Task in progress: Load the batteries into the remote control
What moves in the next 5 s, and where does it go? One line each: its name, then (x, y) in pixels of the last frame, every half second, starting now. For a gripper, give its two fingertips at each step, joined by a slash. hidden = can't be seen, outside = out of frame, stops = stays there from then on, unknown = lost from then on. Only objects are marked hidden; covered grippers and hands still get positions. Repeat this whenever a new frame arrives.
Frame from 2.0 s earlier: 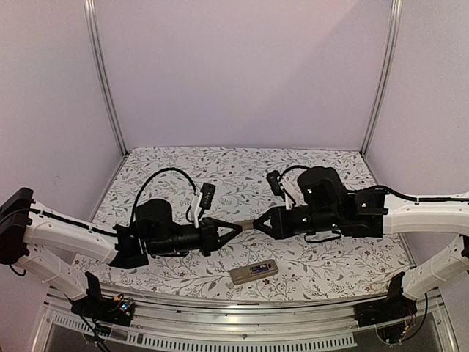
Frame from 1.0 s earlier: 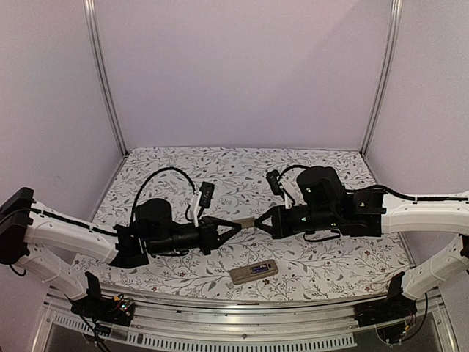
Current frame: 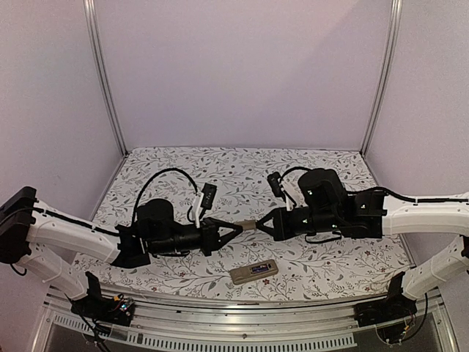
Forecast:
grey battery cover: (246, 225) (246, 246) hidden hidden hidden hidden hidden (241, 240) (255, 244) (266, 257) (265, 264)
robot's left gripper: (242, 229)/(242, 229) (239, 229)/(246, 235) (234, 232)/(247, 241) (214, 230)/(236, 241) (219, 235)/(233, 243) (225, 234)/(230, 237) (222, 243)/(226, 246) (243, 239)/(246, 245) (259, 241)/(262, 247) (273, 256)/(275, 261) (270, 260)/(272, 265)
robot's right gripper: (257, 226)/(257, 226) (259, 229)/(259, 229) (271, 244)/(271, 244) (265, 228)/(271, 227) (258, 224)/(266, 222) (258, 226)/(265, 224) (254, 227)/(261, 226) (263, 219)/(270, 218) (271, 223)/(280, 223) (288, 232)/(298, 232) (288, 239)/(298, 239)

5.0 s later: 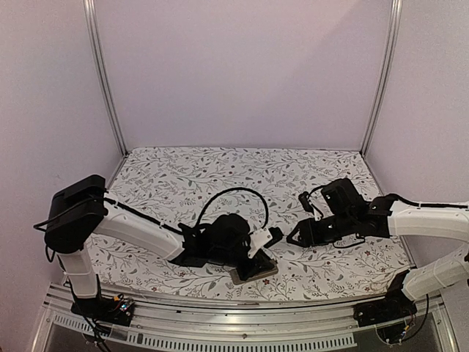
robot's left gripper: (269, 261)/(272, 266) (264, 260)/(266, 265) (263, 261)/(266, 265) (262, 261)/(265, 265) (261, 261)/(265, 267) (255, 260)/(263, 276) (243, 250)/(254, 270) (229, 262)/(239, 284) (237, 266)/(245, 287) stops
robot's right gripper: (288, 239)/(298, 239) (286, 242)/(297, 242) (286, 243)/(296, 242) (286, 243)/(296, 242) (286, 243)/(296, 242) (285, 243)/(296, 242) (281, 248)/(291, 248) (267, 248)/(267, 248) (262, 262)/(262, 262) (263, 265)/(263, 265) (256, 253)/(256, 253)

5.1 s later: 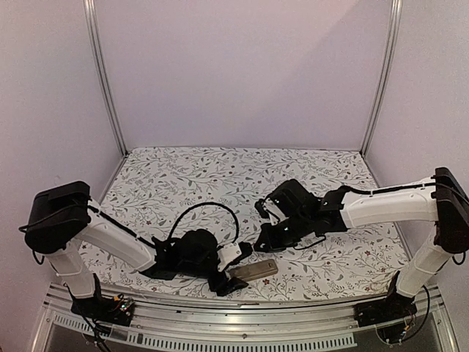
grey and white remote control: (254, 271) (254, 271) (254, 271) (254, 272) (254, 273) (254, 273) (245, 218) (238, 192) (232, 181) stops
grey battery cover: (260, 268) (260, 268) (260, 268) (260, 269) (261, 269) (261, 270) (244, 213) (235, 186) (231, 174) stops
robot's left gripper: (238, 264)/(247, 286) (221, 240)/(234, 262) (166, 203)/(193, 209) (158, 209)/(185, 214) (159, 211)/(187, 218) (159, 210)/(187, 218) (158, 199)/(175, 211) (208, 186)/(220, 222) (235, 176)/(239, 209) (239, 175)/(242, 195) (236, 179)/(240, 194)
robot's right gripper: (255, 249)/(255, 249) (257, 259)/(257, 259) (234, 268)/(238, 244) (240, 285)/(233, 262) (245, 291)/(238, 270) (243, 285)/(240, 270) (226, 230)/(228, 212) (220, 180)/(222, 161) (220, 176)/(220, 157) (220, 178)/(220, 158) (221, 183)/(224, 154)

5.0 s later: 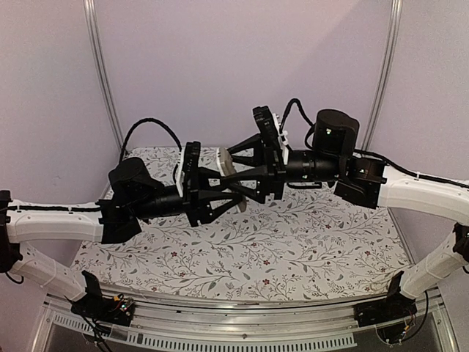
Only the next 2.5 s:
grey and white remote control: (232, 180) (212, 200) (193, 227) stops
robot's left gripper: (237, 179)/(241, 195) (191, 205)/(204, 204) (185, 231)/(199, 231) (180, 236)/(203, 234) (170, 212)/(198, 207) (102, 190)/(126, 179)
robot's right gripper: (221, 181)/(223, 155) (240, 154)/(265, 139) (245, 160)/(271, 148) (247, 161)/(273, 149) (280, 154)/(306, 149) (356, 176)/(376, 185)

